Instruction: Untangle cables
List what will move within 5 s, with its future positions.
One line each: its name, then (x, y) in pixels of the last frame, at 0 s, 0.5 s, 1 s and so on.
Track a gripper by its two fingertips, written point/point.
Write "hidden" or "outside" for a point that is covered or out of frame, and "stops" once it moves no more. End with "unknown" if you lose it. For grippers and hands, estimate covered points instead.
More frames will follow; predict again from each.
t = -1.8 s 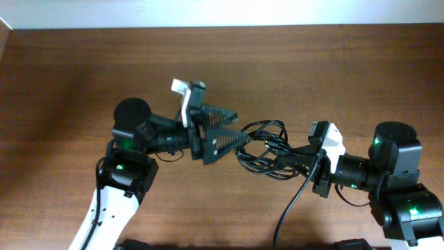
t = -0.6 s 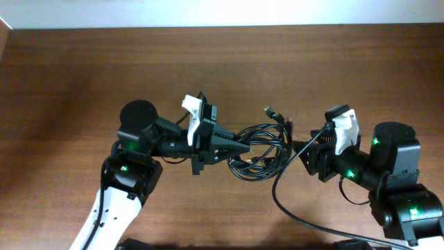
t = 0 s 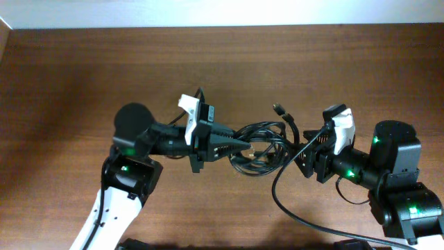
black cable bundle: (265, 146) (268, 147) (275, 158) (283, 169) (290, 181) (286, 174) (268, 167) (282, 188) (282, 185) (285, 190) (285, 182)
robot's left gripper: (249, 142)/(249, 144) (249, 140)/(249, 142) (249, 142)/(249, 143) (261, 156)/(261, 157) (275, 176)/(274, 178) (273, 170)/(273, 171) (265, 161)/(266, 162) (275, 185)/(275, 187) (277, 179)/(277, 181) (278, 186)/(278, 187) (269, 147)/(266, 195)
robot's right gripper: (286, 145)/(303, 134) (295, 146)/(315, 138) (298, 167)/(320, 145) (300, 161)/(324, 139) (308, 143)/(336, 126) (326, 138)/(357, 131) (301, 158)/(326, 139) (289, 177)/(311, 148) (289, 184)/(310, 154) (286, 192)/(303, 160) (293, 174)/(293, 174)

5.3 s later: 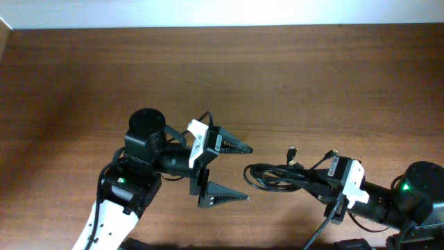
black cable bundle: (284, 176) (282, 179) (280, 180) (278, 173) (276, 149) (286, 140) (293, 139) (293, 136) (287, 133) (290, 133) (288, 136)
robot's left gripper: (252, 152)/(246, 196) (259, 166)/(254, 189) (260, 185)/(257, 193) (253, 182)/(252, 185) (258, 158)/(258, 158) (275, 150)/(275, 150) (286, 152)/(286, 152) (283, 145)/(283, 145) (263, 135)/(264, 136) (257, 135)/(259, 143) (269, 131)/(273, 155)
robot's right gripper: (290, 172)/(291, 172) (287, 179)/(287, 179) (285, 174)/(285, 174) (286, 169)/(286, 169) (284, 169)/(309, 137) (290, 151)/(298, 150) (290, 139)/(291, 139) (290, 132)/(291, 132) (288, 132)/(288, 132) (288, 128)/(288, 127) (282, 139)/(283, 139)

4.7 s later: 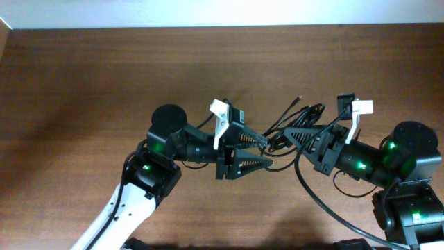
black cable bundle: (291, 133) (285, 139) (285, 139) (274, 142) (261, 146) (247, 151) (234, 148) (233, 147) (240, 132) (263, 122) (269, 127)
robot's left gripper: (270, 144)/(271, 163) (269, 131)/(273, 154) (272, 140)/(272, 141) (267, 126)/(267, 126) (275, 123)/(275, 123) (236, 141)/(246, 142) (194, 161)/(227, 159) (201, 166)/(224, 157) (229, 150)/(231, 150) (252, 118)/(253, 118) (255, 130)/(255, 130)
robot's right gripper: (287, 130)/(287, 130) (282, 140)/(282, 140) (282, 138)/(282, 138) (280, 145)/(286, 141) (277, 128)/(285, 131) (277, 131)/(285, 135) (280, 130)/(289, 134) (281, 135)/(292, 138) (281, 134)/(292, 138) (285, 118)/(291, 132) (291, 105)/(294, 121)

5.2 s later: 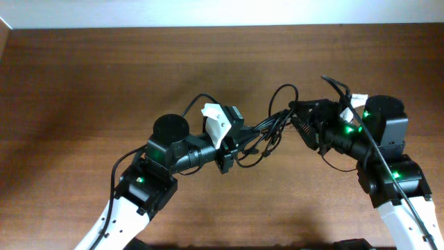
black cable bundle: (269, 131) (269, 129) (273, 125) (275, 117) (277, 109) (275, 108) (267, 117) (257, 149) (258, 157) (258, 157) (247, 146)
robot's left gripper: (259, 132)/(259, 132) (270, 132)/(270, 132) (275, 125)/(285, 148) (250, 109)/(260, 110) (268, 113)/(282, 113) (263, 127)/(269, 125) (210, 137)/(218, 133) (200, 102)/(239, 121) (218, 113)/(249, 147) (243, 112)/(263, 155) (246, 123)/(246, 123)
robot's right gripper: (290, 104)/(292, 118) (288, 108)/(289, 114) (285, 110)/(285, 111) (285, 94)/(285, 94) (279, 101)/(279, 100) (279, 99)/(279, 99) (278, 106)/(278, 106) (272, 138)/(272, 138) (272, 147)/(272, 147) (271, 146)/(271, 146) (273, 149)/(269, 140)

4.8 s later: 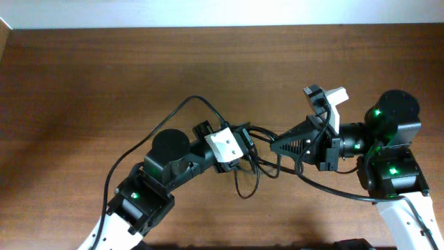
black cable bundle: (257, 155) (230, 132) (244, 128) (238, 128) (249, 133) (278, 143) (272, 137) (264, 131) (270, 133) (277, 135) (265, 127)
robot's left gripper: (250, 124)/(251, 126) (199, 111)/(199, 111) (230, 118)/(230, 118) (229, 124)/(229, 124) (228, 125)/(228, 125) (262, 134)/(262, 134) (239, 123)/(239, 123) (225, 129)/(225, 129) (259, 128)/(259, 128) (261, 124)/(261, 124) (236, 111)/(236, 111)
robot's right gripper: (271, 146)/(271, 146) (269, 123)/(275, 117) (265, 109)/(281, 107) (299, 119)/(328, 134) (269, 174)/(284, 140) (273, 165)/(286, 142) (283, 139)/(283, 139) (300, 123)/(301, 122) (287, 151)/(317, 129) (288, 152)/(293, 147) (302, 146)/(302, 146)

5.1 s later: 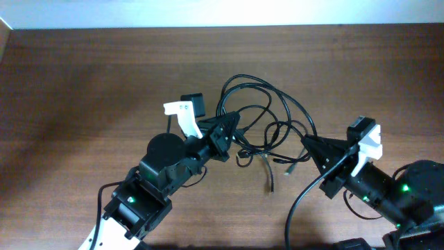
black cable bundle: (263, 125) (277, 142) (291, 160) (268, 140) (256, 141) (258, 139) (261, 138) (256, 133) (242, 132) (229, 122) (232, 123)
robot's left gripper: (237, 114)/(237, 114) (264, 135)/(264, 135) (275, 167)/(275, 167) (238, 119)/(238, 119) (243, 130)/(243, 130) (228, 114)/(228, 114) (252, 137)/(252, 137) (251, 129)/(251, 129) (234, 124)/(234, 124) (216, 109)/(216, 109) (218, 108)/(218, 108)
robot's right gripper: (304, 137)/(304, 137) (303, 139)/(316, 131) (341, 124)/(372, 127) (290, 155)/(315, 142) (289, 141)/(321, 122) (273, 177)/(291, 146) (262, 164)/(274, 133) (258, 155)/(264, 136) (260, 127)/(260, 127) (276, 130)/(285, 123) (235, 169)/(239, 150)

